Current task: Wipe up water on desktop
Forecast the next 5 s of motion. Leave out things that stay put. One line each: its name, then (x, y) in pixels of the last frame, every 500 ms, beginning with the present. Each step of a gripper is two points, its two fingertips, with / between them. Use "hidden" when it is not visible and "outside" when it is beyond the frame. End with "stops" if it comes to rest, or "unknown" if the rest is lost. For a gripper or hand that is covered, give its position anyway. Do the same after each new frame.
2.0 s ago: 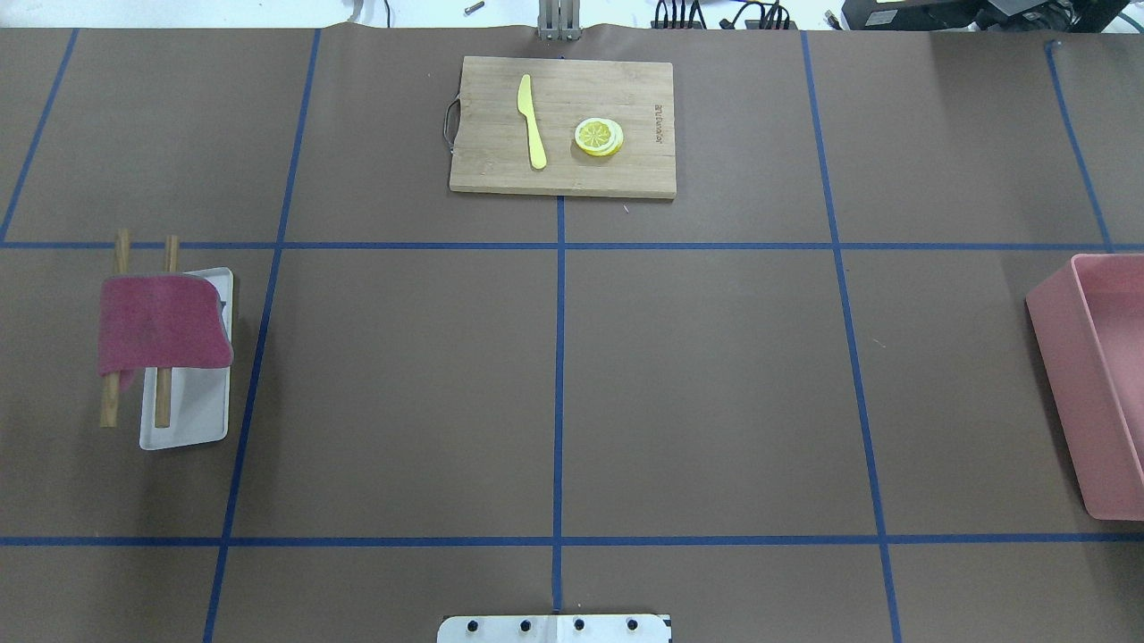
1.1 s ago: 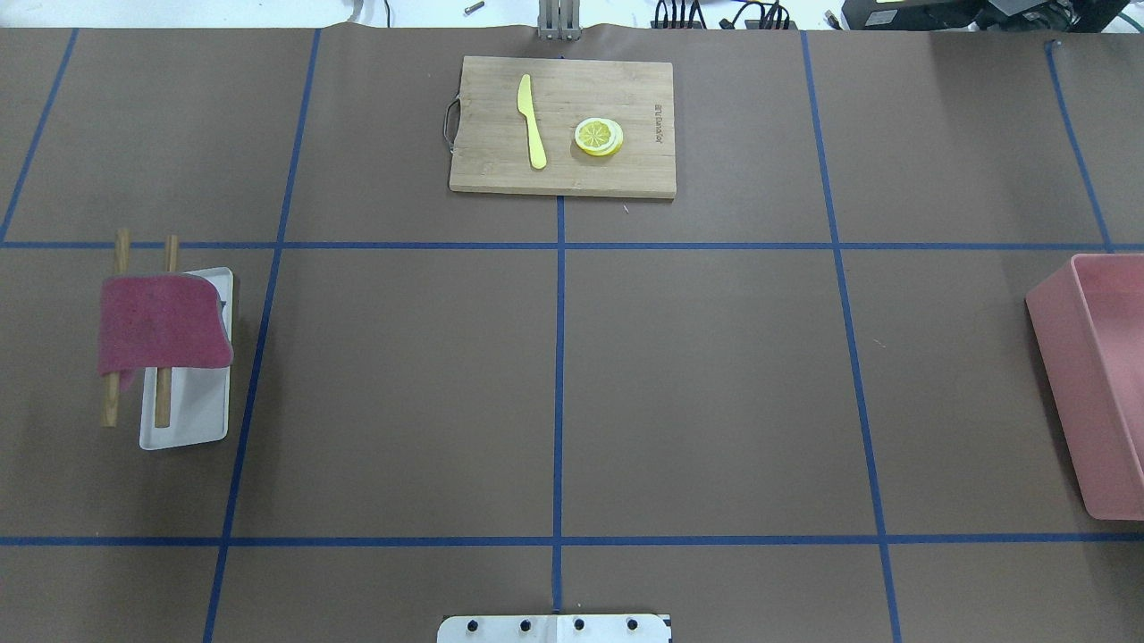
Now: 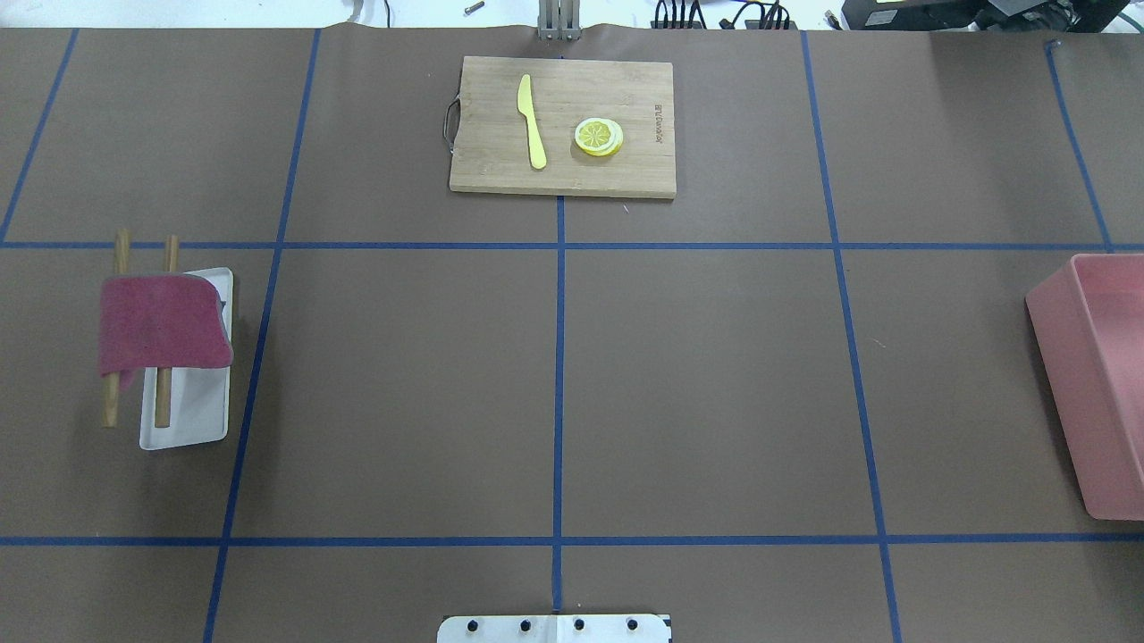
pink cloth: (164, 323) (164, 323) (164, 323) (164, 323) (164, 323) (167, 323) (169, 322) (172, 322) (172, 327) (329, 269) (533, 261)
robot's left gripper: outside outside outside (53, 290)/(118, 264) (81, 314)/(140, 291) (95, 321)/(140, 304) (101, 323)/(137, 309) (120, 317)/(122, 316) (156, 305)/(159, 304) (320, 232)/(323, 230) (510, 222)/(513, 220)
robot's right gripper: outside outside outside outside outside outside outside outside outside (1134, 308)/outside (1013, 278)/(1053, 234)

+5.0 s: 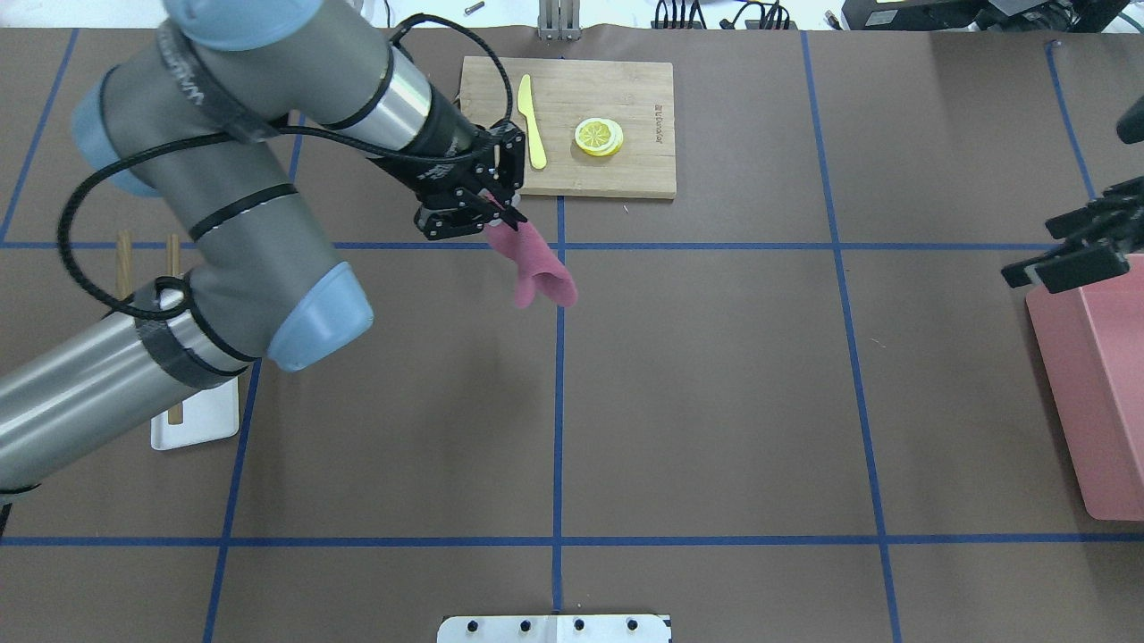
pink cloth: (533, 261) (578, 255) (624, 248) (627, 263) (631, 277) (633, 286) (628, 288) (616, 308) (597, 346) (592, 382) (671, 401)
robot's left gripper: (510, 222)/(513, 220) (597, 205)/(599, 202) (613, 209)/(615, 207) (620, 231)/(622, 228) (621, 246)/(623, 243) (623, 250)/(625, 247) (624, 251)/(626, 248) (624, 255)/(626, 252) (533, 246)/(566, 196) (311, 187)/(369, 120) (99, 191)/(169, 156)
robot's right gripper: (1013, 278)/(1053, 234) (815, 277)/(855, 222) (677, 321)/(719, 266) (651, 331)/(692, 278) (639, 329)/(677, 283) (633, 329)/(670, 287) (643, 309)/(650, 302) (638, 304)/(641, 302) (625, 327)/(628, 325) (571, 389)/(575, 388) (649, 404)/(652, 403)

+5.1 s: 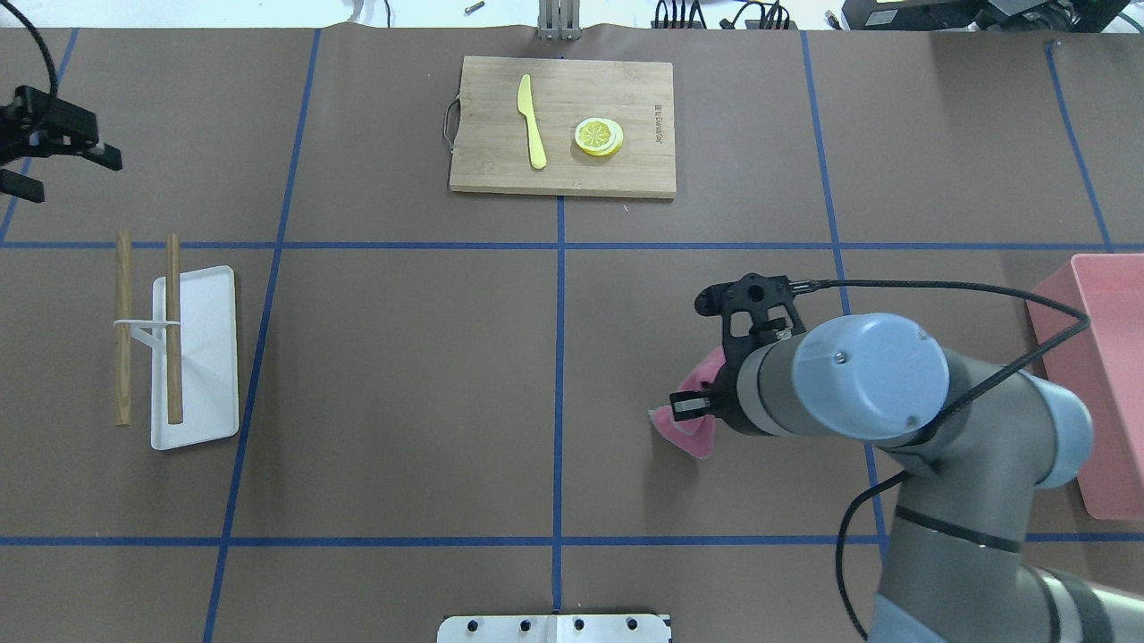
pink cloth: (693, 407) (817, 399) (819, 410) (800, 423) (769, 440) (708, 468) (821, 436) (963, 394) (1105, 352) hidden (1126, 379)
robot's left gripper: (44, 192)/(116, 164) outside outside outside outside stops
robot's right gripper: (704, 403)/(707, 403) (854, 397)/(857, 397) (695, 432)/(698, 431) (675, 441)/(678, 441) (821, 432)/(824, 432) (703, 467)/(706, 466) (707, 451)/(710, 451) (917, 410)/(920, 409) outside outside outside

